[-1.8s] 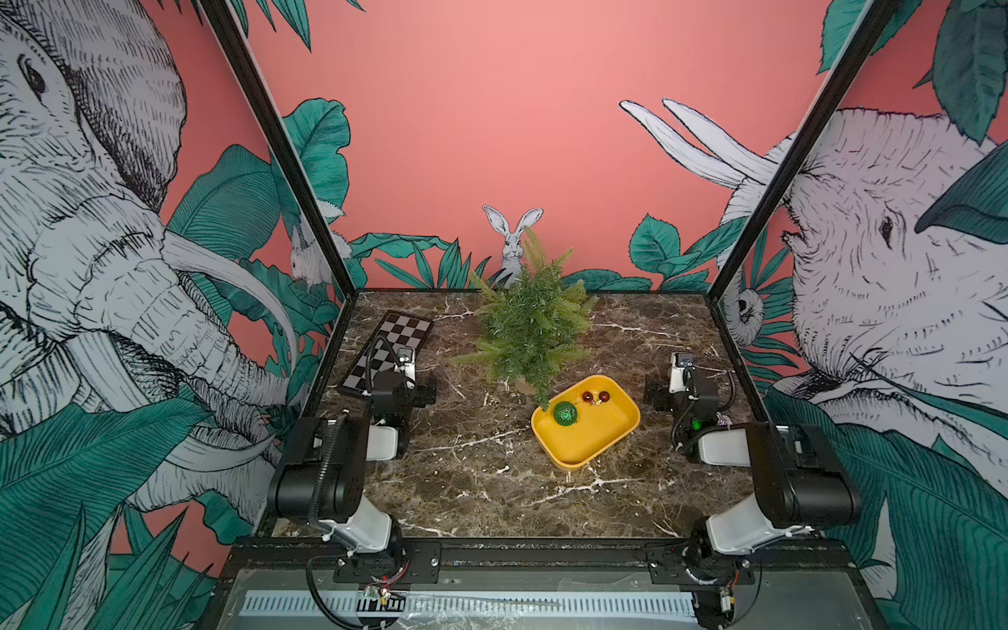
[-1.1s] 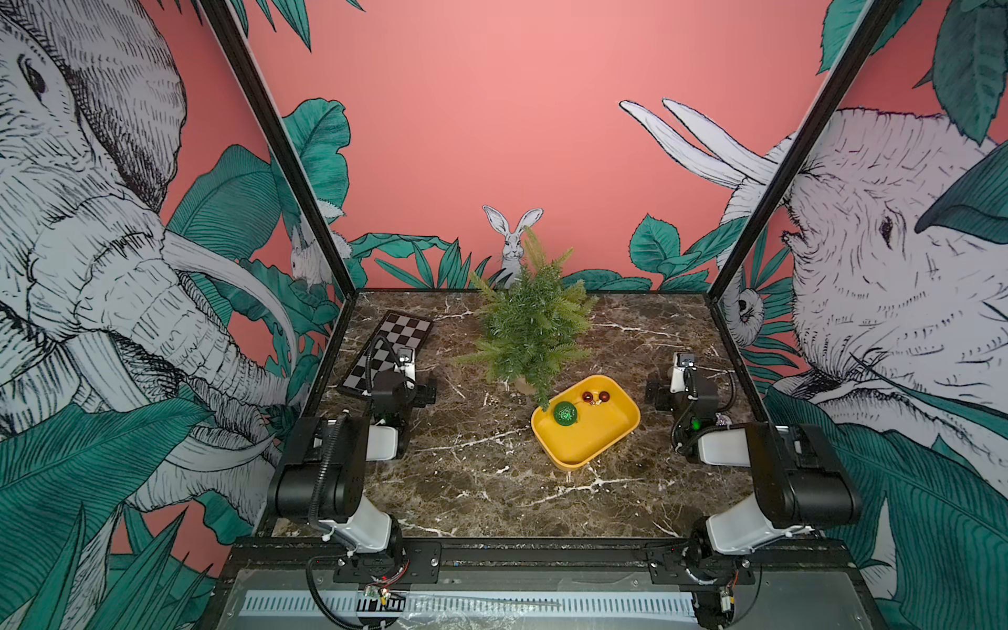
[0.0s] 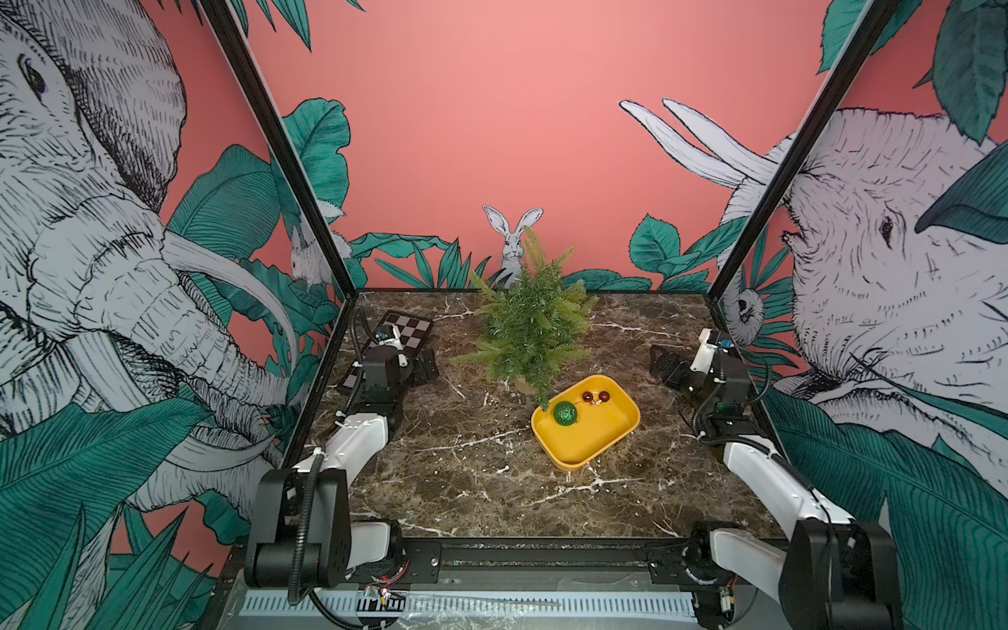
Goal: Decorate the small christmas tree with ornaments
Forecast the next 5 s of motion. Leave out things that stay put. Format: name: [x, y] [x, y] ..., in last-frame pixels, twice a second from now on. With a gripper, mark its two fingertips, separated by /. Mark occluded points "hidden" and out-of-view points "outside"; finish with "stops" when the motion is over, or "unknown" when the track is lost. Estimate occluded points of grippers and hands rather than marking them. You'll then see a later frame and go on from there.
green glitter ball ornament: [565, 414] [565, 414] [565, 414] [565, 414] hidden hidden hidden [576, 393] [582, 364] [585, 336] [586, 321]
robot's left gripper: [399, 361]/[432, 352] [445, 388]/[471, 379] [475, 428]/[498, 428] [488, 439]/[513, 441] [492, 441]/[518, 443] [497, 441]/[523, 442] [504, 427]/[532, 429] [526, 403]/[540, 407] [550, 390]/[559, 395] [561, 357]/[570, 365] [575, 351]/[590, 367]
robot's right gripper: [652, 347]/[680, 359] [596, 373]/[618, 379] [567, 411]/[592, 408] [557, 414]/[585, 406] [551, 419]/[578, 408] [555, 418]/[575, 409] [560, 413]/[581, 405] [564, 397]/[584, 389] [566, 365]/[584, 357] [571, 337]/[587, 331] [574, 323]/[584, 319]

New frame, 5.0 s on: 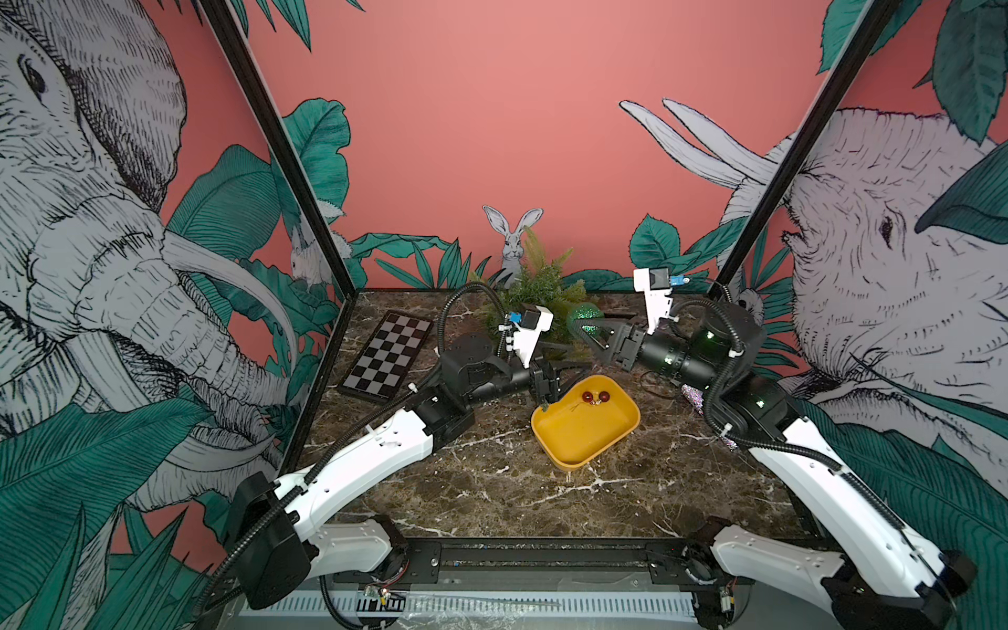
green glitter ball ornament: [586, 321] [583, 327] [582, 329] [581, 329] [583, 327] [584, 325] [583, 310] [583, 291] [582, 281] stops
robot's left gripper: [575, 351]/[590, 367] [573, 344]/[589, 366] [557, 334]/[573, 358] [568, 345]/[575, 359] [565, 351]/[567, 355] [564, 352]/[564, 352] [561, 326]/[561, 326] [556, 303]/[556, 303] [551, 290]/[551, 290] stops
robot's right gripper: [574, 323]/[584, 319] [575, 330]/[581, 327] [576, 333]/[579, 329] [575, 333]/[577, 329] [578, 329]/[580, 326] [579, 330]/[581, 327] [576, 318]/[581, 316] [573, 292]/[581, 291] [573, 273]/[582, 274] stops

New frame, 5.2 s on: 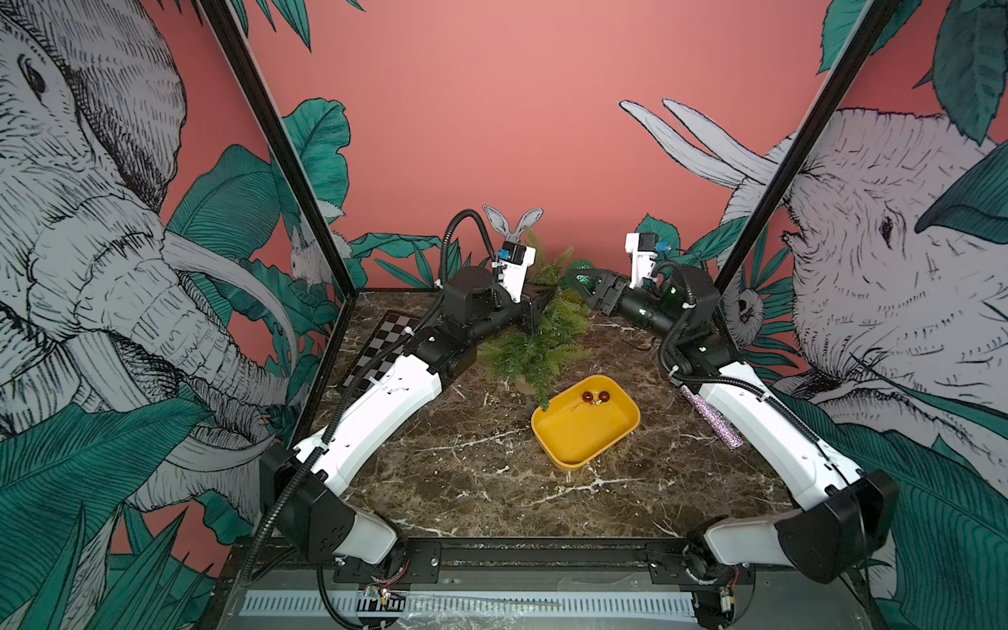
green glitter ball ornament: [580, 279] [578, 287] [575, 289] [575, 290] [575, 291] [570, 305] [564, 319] [566, 325] [567, 331] stops
robot's left gripper: [552, 291]/[552, 291] [546, 289]/[554, 292] [544, 290]/[554, 293] [543, 291]/[554, 295] [543, 292]/[554, 295] [543, 292]/[554, 296] [544, 293]/[553, 295] [545, 293]/[552, 295] [545, 298]/[555, 301] [531, 325]/[545, 330] [517, 384]/[532, 391]
robot's right gripper: [572, 273]/[582, 275] [574, 279]/[585, 282] [575, 285]/[588, 289] [582, 286]/[596, 290] [568, 258]/[580, 262] [561, 275]/[567, 278] [564, 298]/[568, 299] [582, 308]/[594, 307] [589, 323]/[604, 321] [600, 351]/[617, 350] [597, 382]/[613, 384]

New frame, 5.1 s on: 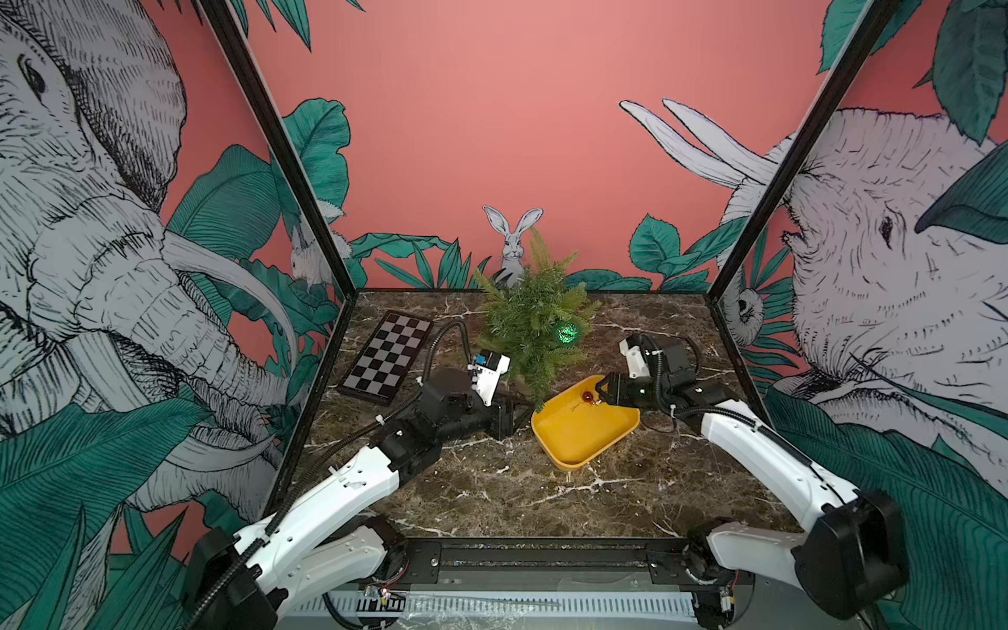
small red ball ornament: [587, 397] [587, 397] hidden hidden hidden hidden hidden [582, 349] [558, 327] [539, 316] [532, 312]
robot's left gripper: [518, 399]/[534, 405] [512, 422]/[527, 426] [512, 419]/[527, 423] [512, 419]/[527, 422] [512, 419]/[527, 422] [515, 415]/[530, 419] [531, 397]/[543, 401] [531, 365]/[541, 369] [525, 348]/[534, 355] [522, 345]/[529, 350] [520, 345]/[527, 349]
robot's right gripper: [595, 386]/[610, 389] [585, 389]/[598, 390] [579, 389]/[591, 389] [576, 395]/[588, 394] [578, 395]/[586, 395] [589, 378]/[597, 378] [594, 375]/[601, 374] [572, 346]/[579, 344] [547, 325]/[553, 323] [528, 315]/[533, 313] [521, 311]/[526, 309]

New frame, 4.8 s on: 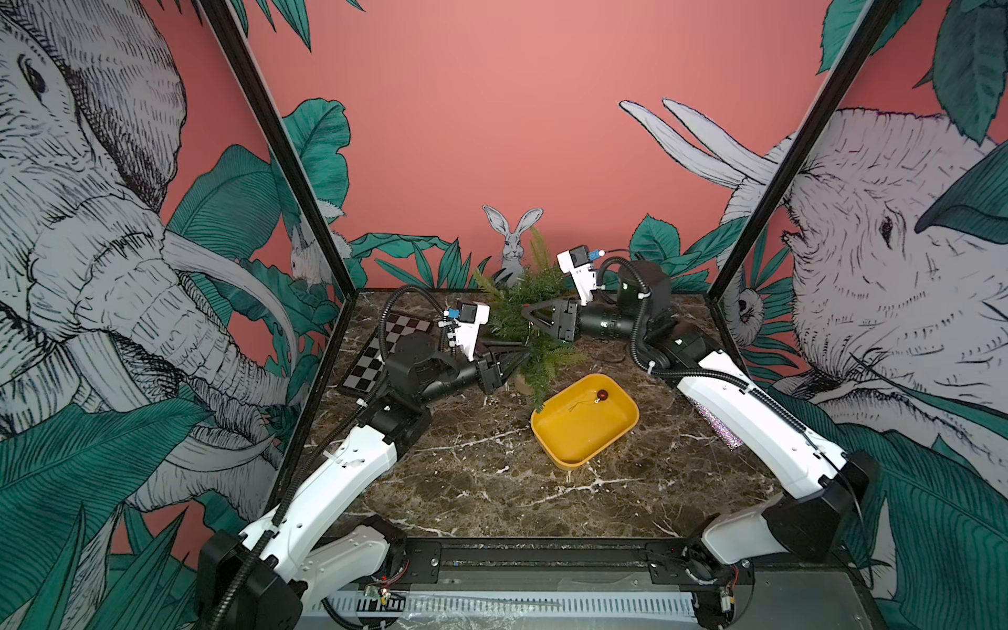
small red ball ornament: [532, 312] [532, 312] [537, 315] [544, 321] [550, 323] stops
robot's left gripper: [521, 346]/[528, 350] [521, 347]/[528, 351] [526, 340]/[533, 343] [529, 331]/[535, 333] [534, 331]/[534, 331] [531, 329]/[536, 331] [523, 335]/[534, 339] [517, 340]/[526, 343] [517, 336]/[530, 342] [529, 335]/[531, 336] [531, 333]/[531, 333]
robot's right gripper: [522, 313]/[527, 312] [523, 310]/[528, 309] [527, 314]/[533, 312] [533, 315]/[539, 313] [538, 316]/[544, 313] stops

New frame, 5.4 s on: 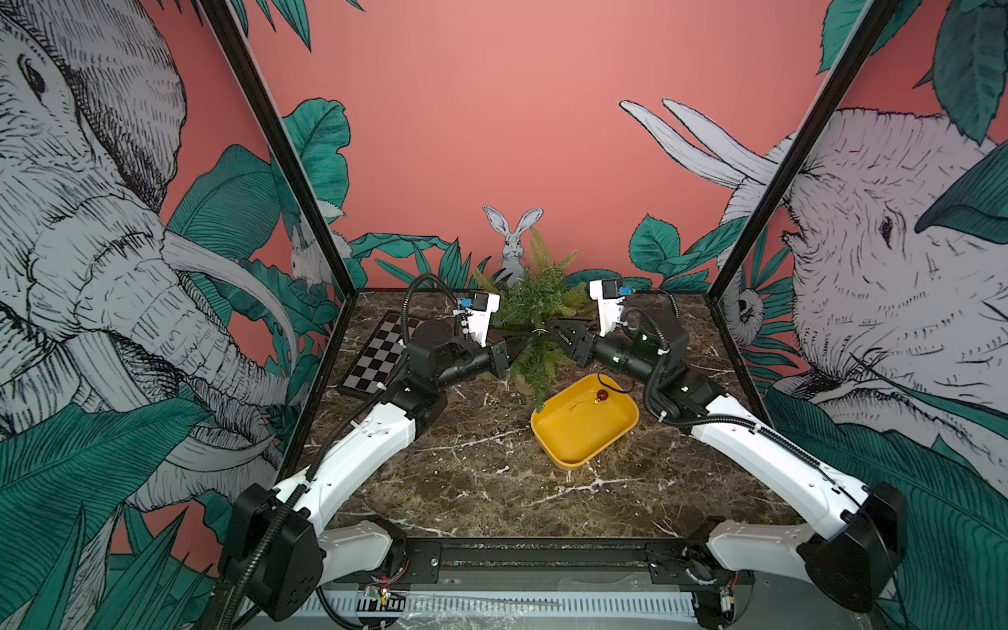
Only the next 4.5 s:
small red ball ornament: [556, 328] [554, 327] [553, 329] [553, 334] [553, 337] [553, 335] [552, 335] [550, 336] [543, 340] [542, 344]
robot's right gripper: [546, 325]/[552, 323] [546, 325]/[552, 322] [543, 323]/[548, 321] [543, 327]/[548, 325] [544, 332]/[549, 329] [546, 333]/[551, 328] [547, 331]/[553, 327] [546, 337]/[557, 328] [555, 335]/[567, 325] [566, 345]/[578, 336]

